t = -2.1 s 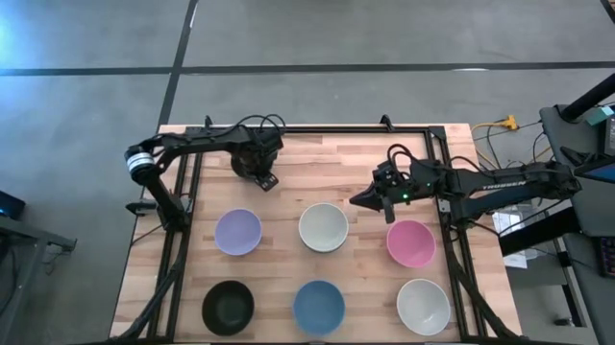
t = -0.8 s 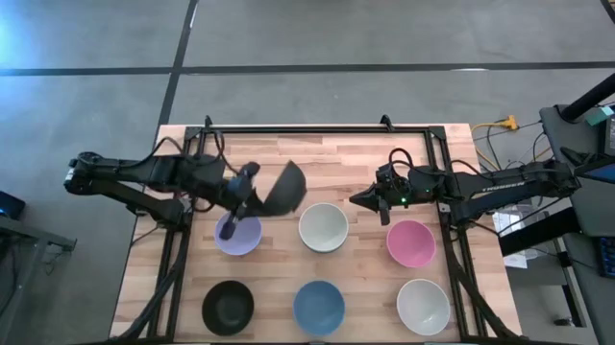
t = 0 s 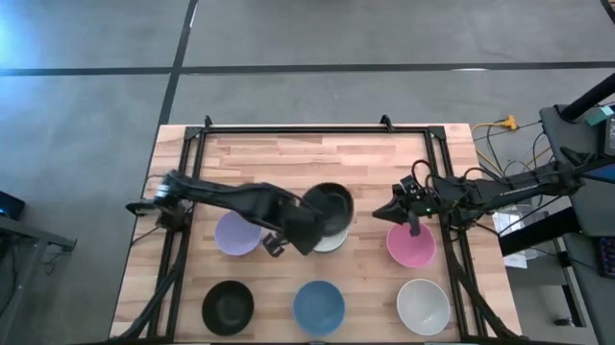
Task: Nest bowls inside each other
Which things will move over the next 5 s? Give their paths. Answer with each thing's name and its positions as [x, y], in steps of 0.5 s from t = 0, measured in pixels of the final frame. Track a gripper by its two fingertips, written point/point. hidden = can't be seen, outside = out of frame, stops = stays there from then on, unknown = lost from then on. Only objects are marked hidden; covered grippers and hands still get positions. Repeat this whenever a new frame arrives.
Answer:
black bowl: [328, 208] [330, 212] [330, 218] [330, 226] stops
robot's left gripper: [308, 228]/[308, 228] [309, 235]/[309, 235] [308, 232]/[308, 232] [309, 241]/[309, 241] [304, 240]/[304, 240] [311, 242]/[309, 244] [311, 238]/[308, 241] [308, 237]/[308, 237] [309, 235]/[309, 235] [291, 228]/[291, 228] [268, 227]/[268, 227]
robot's right gripper: [372, 214]/[372, 214] [379, 214]/[379, 214] [381, 218]/[381, 218] [382, 219]/[382, 219] [382, 220]/[382, 220] [383, 222]/[383, 222] [383, 222]/[383, 222] [382, 221]/[382, 221] [382, 220]/[382, 220] [381, 224]/[381, 224] [415, 211]/[415, 211]

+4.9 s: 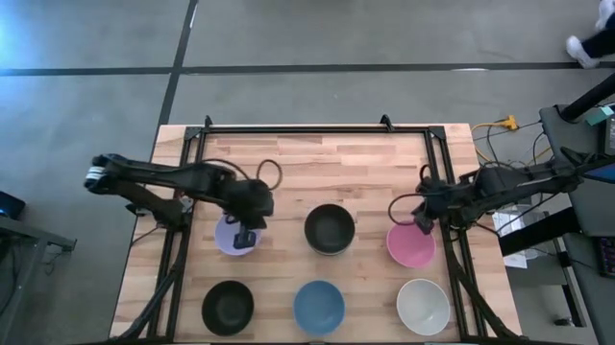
pink bowl: [411, 243] [411, 243] [411, 243] [409, 247] [395, 248] [370, 237] [340, 226] [328, 221] [332, 227] [331, 232] [327, 235]
robot's left gripper: [266, 227]/[266, 227] [274, 226]/[274, 226] [269, 231]/[269, 231] [268, 233]/[268, 233] [267, 233]/[267, 233] [269, 233]/[269, 233] [265, 240]/[265, 240] stops
robot's right gripper: [412, 213]/[412, 213] [410, 222]/[413, 214] [405, 228]/[404, 218] [400, 230]/[399, 224] [400, 231]/[400, 231] [360, 204]/[360, 203] [340, 204]/[340, 204] [341, 197]/[342, 197] [345, 207]/[345, 207] [342, 216]/[342, 215] [332, 214]/[334, 210]

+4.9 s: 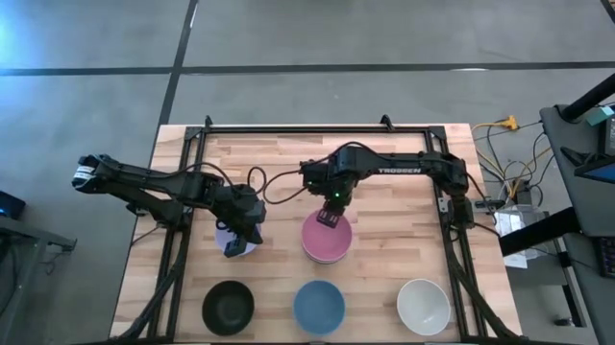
lavender bowl: [237, 232] [237, 232] [237, 232] [237, 232] [237, 232] [238, 232] [245, 227] [263, 214] [281, 201] [311, 226] [335, 236]
robot's left gripper: [262, 243]/[262, 243] [262, 243]/[262, 243] [262, 243]/[262, 243] [257, 243]/[257, 243] [231, 202]/[231, 202] [221, 212]/[225, 216] [225, 225]/[228, 228] [237, 222]/[237, 222] [283, 184]/[283, 184] [305, 214]/[305, 214] [324, 221]/[324, 221]
robot's right gripper: [333, 214]/[335, 212] [334, 214]/[336, 209] [338, 216]/[338, 216] [335, 215]/[335, 215] [349, 227]/[349, 227] [351, 228]/[351, 228] [353, 224]/[353, 224] [353, 223]/[353, 223] [343, 211]/[343, 211] [385, 184]/[385, 184] [378, 190]/[378, 190]

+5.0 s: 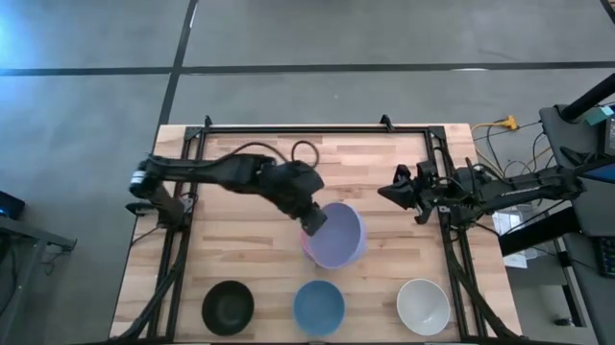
lavender bowl: [335, 236] [329, 240] [327, 232] [323, 233] stops
robot's left gripper: [324, 221]/[324, 221] [315, 224]/[315, 224] [313, 218]/[313, 218] [309, 217]/[311, 219] [307, 205]/[313, 213] [307, 201]/[308, 212] [304, 217]/[302, 226] [305, 216]/[303, 225] [305, 216]/[302, 224] [318, 208]/[313, 214] [326, 211]/[325, 212]
robot's right gripper: [378, 190]/[378, 190] [382, 206]/[382, 206] [383, 208]/[383, 208] [383, 208]/[383, 208] [383, 208]/[383, 208] [369, 208]/[369, 208] [339, 218]/[339, 218] [322, 225]/[322, 225] [326, 232]/[326, 232] [339, 235]/[339, 235] [354, 223]/[354, 223]

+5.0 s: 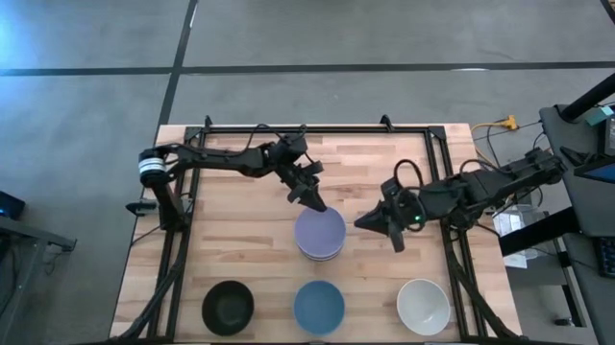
white bowl: [424, 307] [424, 307] [424, 307] [424, 307] [424, 307] [424, 307] [424, 307] [425, 307] [412, 310] [356, 263] [311, 216]
robot's left gripper: [326, 211]/[325, 212] [321, 211]/[320, 212] [303, 204]/[301, 206] [264, 212]/[260, 215] [258, 215]/[257, 218] [263, 219]/[262, 221] [265, 215]/[264, 218] [265, 215]/[264, 218] [265, 214]/[264, 217] [272, 213]/[271, 216] [269, 220]/[267, 223]
robot's right gripper: [354, 223]/[354, 223] [360, 218]/[360, 218] [392, 240]/[392, 240] [412, 264]/[410, 258] [415, 282]/[411, 271] [416, 285]/[413, 276] [416, 284]/[413, 275] [415, 287]/[412, 280] [410, 293]/[410, 293] [350, 242]/[350, 242] [315, 197]/[315, 197]

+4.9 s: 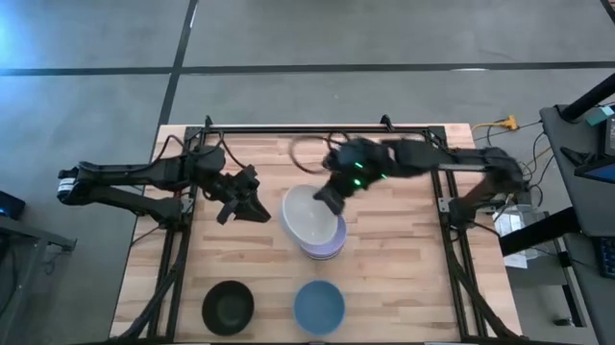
black bowl: [320, 234] [320, 234] [320, 234] [318, 237] [310, 246] [310, 247] [312, 242] [314, 233] stops
pale green bowl: [320, 237] [320, 237] [320, 237] [318, 239] [310, 248] [310, 250] [312, 244] [314, 235] stops
pink bowl: [320, 232] [320, 232] [320, 232] [318, 235] [310, 244] [310, 245] [312, 241] [314, 231] stops
lavender bowl: [320, 231] [320, 231] [320, 231] [317, 234] [310, 242] [310, 243] [312, 239] [314, 229] stops
white bowl: [309, 215] [315, 221] [320, 227] [318, 230] [311, 238] [310, 237] [312, 235] [315, 225] stops
robot's right gripper: [315, 198]/[315, 198] [325, 198]/[325, 198] [333, 207]/[333, 207] [330, 210]/[330, 210] [321, 220]/[321, 220] [319, 218]/[319, 218] [326, 212]/[327, 212] [326, 206]/[329, 201] [316, 212]/[320, 202] [300, 238]/[300, 237] [296, 245]/[296, 245]

